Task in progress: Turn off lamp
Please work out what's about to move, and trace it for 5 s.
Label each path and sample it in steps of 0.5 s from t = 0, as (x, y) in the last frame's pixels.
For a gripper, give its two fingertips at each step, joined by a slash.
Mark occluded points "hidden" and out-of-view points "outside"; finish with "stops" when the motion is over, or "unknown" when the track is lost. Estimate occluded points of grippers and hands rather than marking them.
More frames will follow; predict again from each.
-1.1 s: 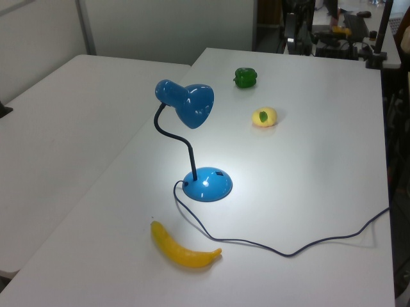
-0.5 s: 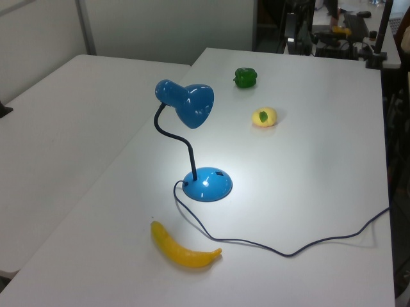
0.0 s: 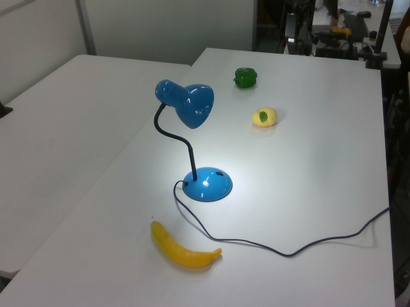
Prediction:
robot gripper: (291, 51)/(293, 49) (294, 53)/(295, 51) (294, 55)/(294, 52) (274, 76)/(275, 74) (251, 112)/(252, 109) (232, 142)/(233, 140) (224, 162)/(225, 159) (224, 167)/(225, 165) (222, 175)/(223, 172) (224, 175)/(225, 172) (240, 175)/(241, 173)

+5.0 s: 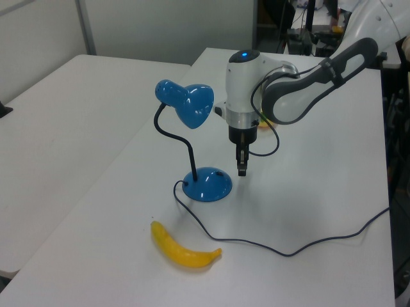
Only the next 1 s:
robot gripper: (242, 175)/(243, 173) (265, 135)/(267, 133) (282, 79)/(283, 77)

